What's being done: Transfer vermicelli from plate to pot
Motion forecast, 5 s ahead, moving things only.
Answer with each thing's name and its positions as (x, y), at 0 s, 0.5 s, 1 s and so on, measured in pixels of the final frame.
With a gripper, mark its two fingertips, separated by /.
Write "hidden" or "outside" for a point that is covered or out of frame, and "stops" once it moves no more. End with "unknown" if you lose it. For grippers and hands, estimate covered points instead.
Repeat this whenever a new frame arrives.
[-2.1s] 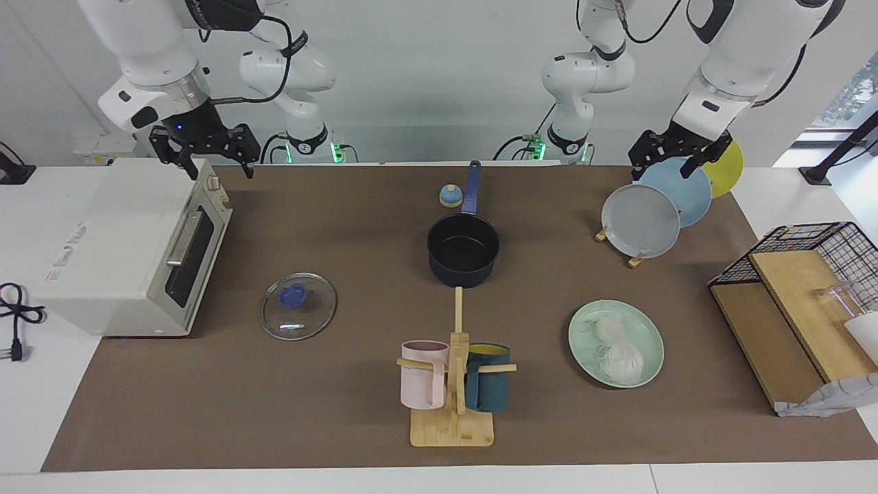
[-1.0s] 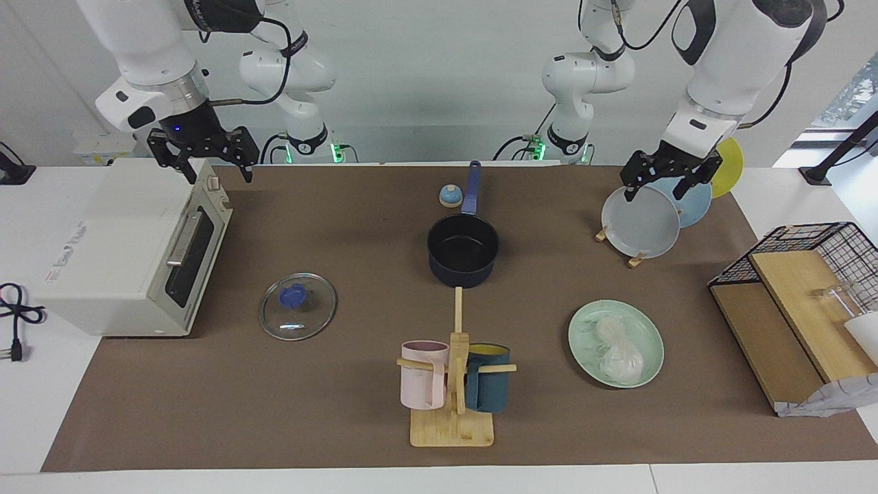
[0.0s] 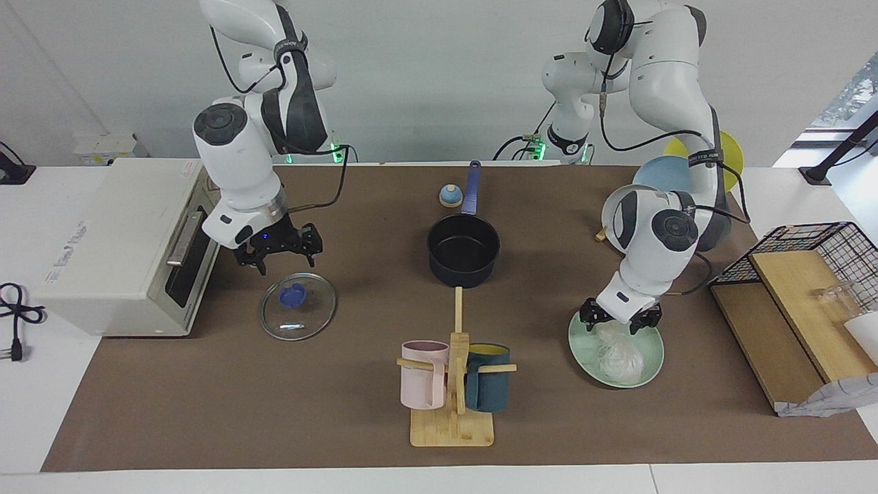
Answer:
white vermicelli bundle: (619, 351) (618, 354) (609, 342) (557, 284) (493, 241) (466, 243) (466, 249) stops
glass lid with blue knob: (298, 306) (298, 306) (298, 306) (298, 306) (299, 306) (300, 305) (309, 295) (325, 279) (380, 256) (436, 242) (465, 238)
robot's left gripper: (592, 329)/(633, 332) (600, 337)/(624, 340) (600, 336)/(611, 337) (565, 255)/(574, 254) (471, 213)/(480, 212) (462, 228)/(471, 228) (457, 238)/(469, 238) (494, 224)/(534, 224) (611, 192)/(655, 191) (616, 186)/(659, 184) (639, 179)/(684, 177)
robot's right gripper: (266, 273)/(311, 266) (270, 288)/(311, 279) (279, 303)/(318, 293) (279, 303)/(317, 294) (283, 303)/(313, 296) (284, 303)/(311, 296) (284, 298)/(311, 291) (289, 279)/(319, 271) (366, 247)/(396, 244) (431, 226)/(459, 226) (455, 228)/(482, 228)

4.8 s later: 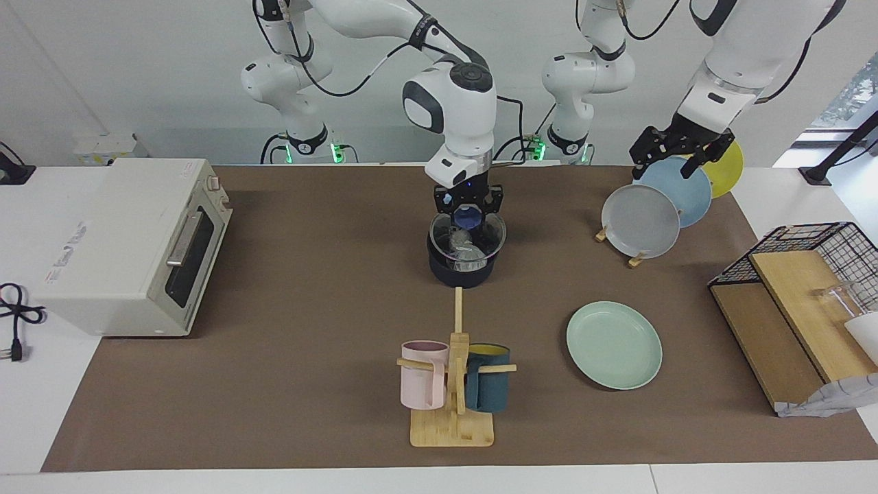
robot's left gripper: (639, 176)/(684, 174) (638, 185)/(683, 183) (650, 186)/(696, 183) stops
robot's right gripper: (454, 224)/(481, 224) (452, 233)/(478, 233) (450, 235)/(476, 235) (450, 235)/(476, 235) (434, 236)/(473, 238) (359, 239)/(404, 244) (236, 180)/(287, 182) (207, 176)/(258, 176) (184, 186)/(235, 183) (169, 183)/(218, 181) (197, 187)/(247, 183)

